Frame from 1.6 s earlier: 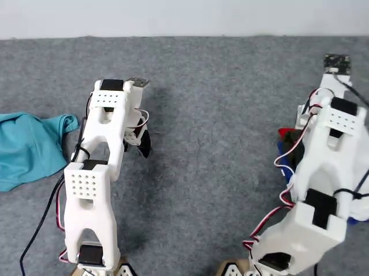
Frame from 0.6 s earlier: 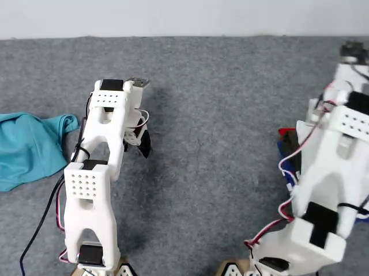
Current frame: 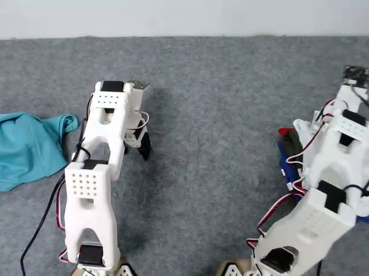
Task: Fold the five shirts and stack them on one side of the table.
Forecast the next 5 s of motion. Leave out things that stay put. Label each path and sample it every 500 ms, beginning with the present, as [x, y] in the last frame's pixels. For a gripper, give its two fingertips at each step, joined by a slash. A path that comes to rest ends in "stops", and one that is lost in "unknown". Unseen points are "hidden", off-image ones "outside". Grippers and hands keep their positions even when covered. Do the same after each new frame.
white folded shirt: [338, 169] [334, 170] stops
left gripper: [146, 160]/[125, 154] [146, 161]/[125, 155] [146, 163]/[126, 156] [146, 163]/[126, 156] [146, 163]/[126, 156] [146, 163]/[126, 156] [146, 163]/[126, 156] [146, 163]/[126, 156] [142, 154]/[118, 149] [117, 122]/[84, 119] [88, 129]/[65, 128]
right gripper: [318, 135]/[325, 137] [310, 138]/[320, 141] [302, 141]/[315, 145] [304, 166]/[321, 170] [307, 173]/[325, 178] [326, 172]/[345, 178] [342, 181]/[357, 190] [344, 188]/[359, 198] [348, 193]/[363, 204] [338, 205]/[353, 217] [329, 209]/[344, 220]

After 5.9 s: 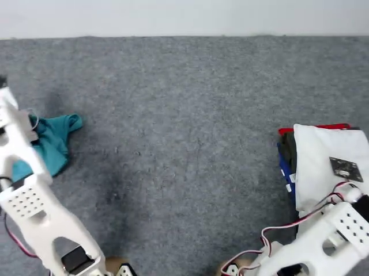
teal T-shirt: [31, 147] [120, 106] [155, 114] [155, 154] [155, 170] [155, 170] [155, 170] [155, 170] [155, 170] [155, 170] [159, 163]
left gripper: [36, 143]/[30, 145] [111, 101]/[105, 99] [150, 116]/[145, 112] [166, 169]/[162, 164] [172, 190]/[168, 185] [172, 190]/[168, 185] [172, 190]/[168, 185] [170, 191]/[167, 186] [168, 193]/[165, 188] [168, 194]/[164, 188] [165, 181]/[161, 175]
right gripper: [311, 216]/[327, 227] [310, 219]/[326, 228] [292, 217]/[309, 221] [265, 212]/[281, 208] [252, 212]/[268, 204] [252, 212]/[268, 204] [251, 212]/[268, 204] [251, 207]/[268, 199] [250, 211]/[266, 203] [248, 215]/[265, 207] [248, 216]/[264, 208]

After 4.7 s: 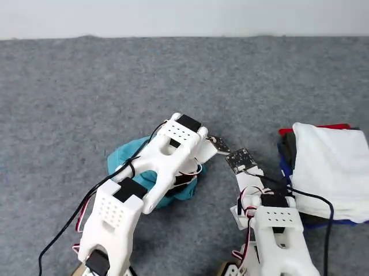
teal T-shirt: [155, 170] [163, 157] [173, 146] [178, 162] [182, 184] [183, 188] [183, 188] [183, 186] [182, 182] [186, 172] [192, 173]
left gripper: [168, 194]/[164, 188] [162, 168]/[158, 163] [159, 145]/[156, 139] [167, 162]/[159, 144] [176, 188]/[162, 153] [173, 216]/[164, 174] [176, 248]/[175, 201] [176, 235]/[176, 203] [176, 213]/[175, 199] [171, 179]/[169, 174] [172, 163]/[170, 157]
right gripper: [248, 216]/[264, 208] [248, 216]/[264, 208] [248, 216]/[264, 208] [248, 216]/[264, 208] [248, 216]/[264, 208] [248, 216]/[264, 208] [249, 216]/[265, 208] [260, 214]/[276, 209] [272, 211]/[289, 211] [277, 210]/[294, 212] [273, 210]/[290, 210]

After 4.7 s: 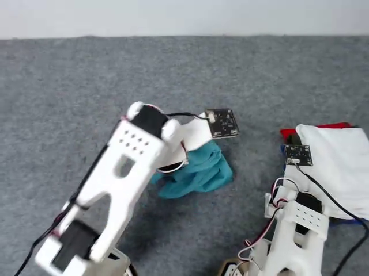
teal T-shirt: [189, 166] [194, 179] [192, 189] [169, 177] [161, 172] [158, 170] [157, 170] [157, 168] [158, 169] [161, 170] [163, 172]
left gripper: [168, 163]/[166, 158] [175, 162]/[173, 156] [167, 152]/[164, 147] [128, 124]/[124, 120] [119, 121]/[114, 117] [118, 124]/[114, 121] [119, 124]/[114, 121] stops
right gripper: [277, 210]/[294, 212] [270, 210]/[287, 210] [268, 210]/[286, 209] [260, 206]/[278, 203] [226, 209]/[241, 196] [186, 215]/[197, 190] [174, 225]/[176, 202] [175, 209]/[177, 198] [177, 199]/[180, 193] [181, 193]/[184, 188] [184, 187]/[188, 182]

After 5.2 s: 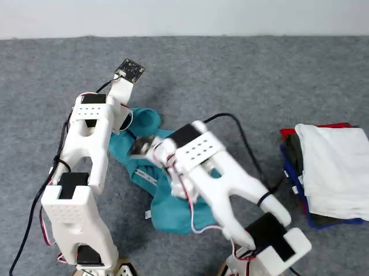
teal T-shirt: [164, 172] [174, 160] [171, 113] [126, 102] [127, 131] [128, 160] [140, 154] [151, 147] [155, 139] [152, 128] [151, 131]
left gripper: [120, 127]/[115, 124] [117, 117]/[112, 114] [88, 72]/[81, 68] [32, 86]/[15, 62] [28, 106]/[10, 78] [24, 125]/[5, 94] [48, 101]/[36, 81] [73, 77]/[67, 68] [82, 59]/[74, 53] [84, 62]/[77, 59] [86, 66]/[79, 62]
right gripper: [186, 185]/[189, 180] [228, 133]/[233, 129] [251, 87]/[257, 83] [266, 90]/[274, 84] [273, 118]/[281, 112] [279, 146]/[287, 140] [271, 138]/[278, 133] [263, 130]/[269, 126] [247, 107]/[253, 103] [241, 83]/[247, 79] [237, 91]/[243, 88]

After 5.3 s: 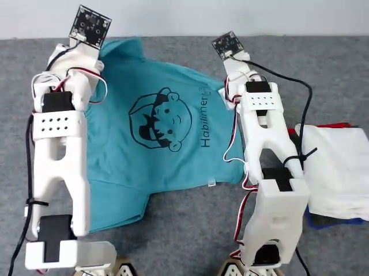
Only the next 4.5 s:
teal T-shirt: [151, 132] [146, 150] [144, 164] [144, 172] [145, 174] [145, 174] [145, 174] [149, 171] [153, 169] [158, 163]
left gripper: [86, 68]/[80, 64] [86, 107]/[80, 104] [86, 143]/[79, 139] [87, 179]/[79, 174] [109, 182]/[66, 155] [117, 154]/[75, 144] [100, 140]/[65, 137] [98, 131]/[63, 131] [97, 122]/[62, 125] [96, 118]/[61, 122]
right gripper: [235, 95]/[240, 93] [238, 120]/[243, 117] [239, 149]/[244, 146] [242, 168]/[249, 163] [253, 172]/[272, 160] [247, 156]/[270, 148] [232, 135]/[254, 126] [236, 130]/[249, 124] [239, 125]/[245, 122] [239, 119]/[245, 116]

